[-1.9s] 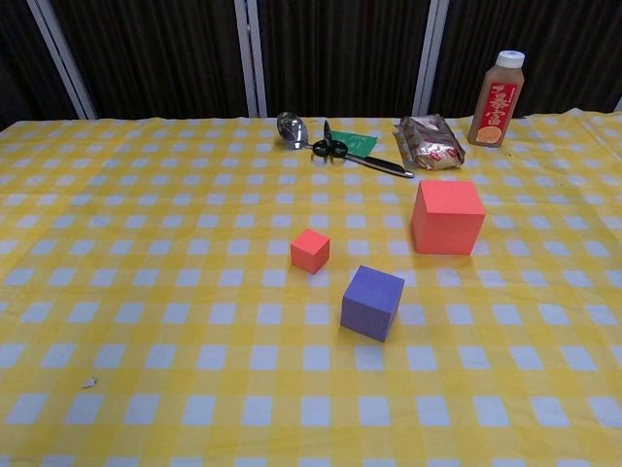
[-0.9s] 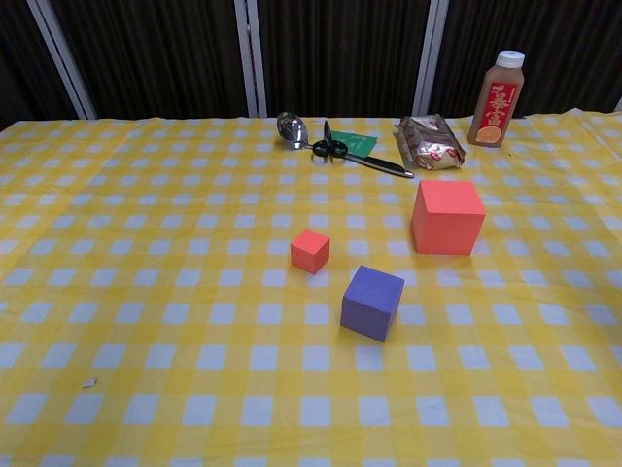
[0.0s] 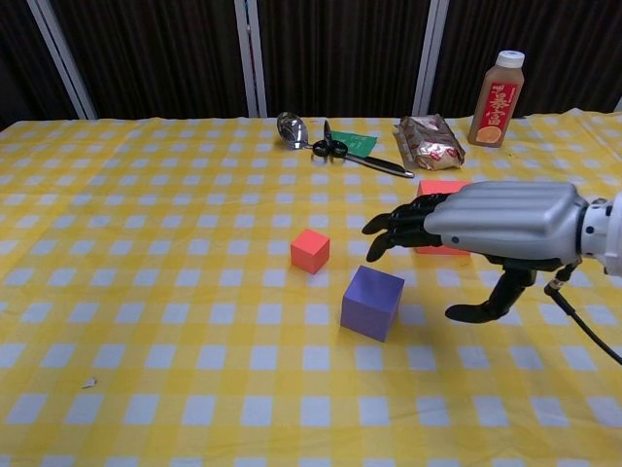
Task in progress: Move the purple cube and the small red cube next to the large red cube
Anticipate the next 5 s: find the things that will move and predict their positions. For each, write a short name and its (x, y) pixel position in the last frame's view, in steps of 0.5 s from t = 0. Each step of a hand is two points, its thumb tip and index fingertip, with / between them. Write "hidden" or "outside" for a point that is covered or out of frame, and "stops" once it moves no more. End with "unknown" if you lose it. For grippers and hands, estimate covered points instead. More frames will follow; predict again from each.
purple cube: (372, 303) (372, 303) (378, 306) (372, 283) (355, 243) (349, 215) (365, 210) (380, 214) (386, 225) stops
small red cube: (310, 251) (310, 251) (310, 251) (310, 251) (310, 251) (313, 244) (317, 234) stops
five-fingered robot hand: (447, 312)/(368, 260) (415, 325)/(342, 273) (409, 328)/(349, 288) (389, 305)/(345, 268) (362, 262)/(335, 226) (348, 232)/(335, 197) (360, 226)/(352, 193) (374, 228)/(366, 195) (379, 238)/(371, 204) (379, 237)/(371, 204) (370, 234)/(356, 169)

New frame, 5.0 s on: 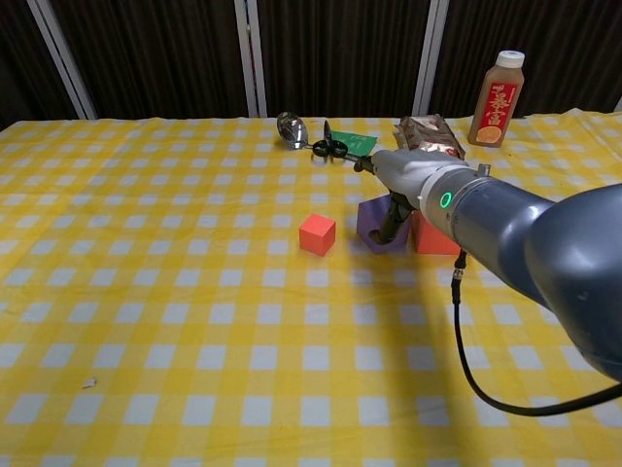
purple cube: (384, 224) (384, 224) (384, 224) (384, 224) (384, 224) (384, 224) (384, 224) (384, 224) (392, 225) (399, 226) (402, 226)
small red cube: (317, 234) (317, 234) (317, 234) (316, 236) (317, 247) (316, 252) (317, 245) (331, 234) (350, 228) (362, 227) (365, 227)
five-fingered robot hand: (370, 234)/(356, 169) (341, 252)/(324, 202) (325, 255)/(311, 210) (326, 261)/(313, 220) (323, 262)/(314, 230) (318, 261)/(313, 234) (319, 252)/(313, 226) (334, 241)/(326, 215) (353, 234)/(344, 210) (364, 233)/(355, 208) (367, 233)/(359, 208)

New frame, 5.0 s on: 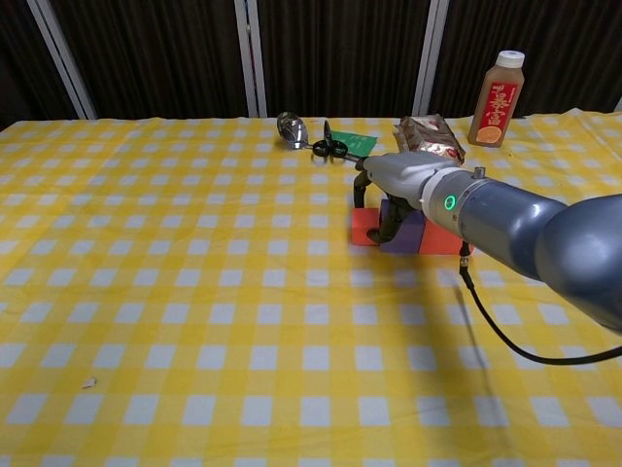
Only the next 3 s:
purple cube: (402, 226) (405, 226) (405, 226) (405, 226) (405, 226) (412, 226) (419, 226)
small red cube: (365, 227) (367, 230) (367, 230) (367, 230) (367, 230) (374, 230) (382, 230)
large red cube: (449, 217) (451, 218) (451, 218) (451, 218) (451, 218) (457, 218) (465, 218)
five-fingered robot hand: (367, 233)/(359, 208) (368, 235)/(355, 212) (362, 233)/(339, 190) (356, 254)/(339, 225) (364, 257)/(346, 230) (373, 259)/(356, 232) (380, 260)/(363, 233)

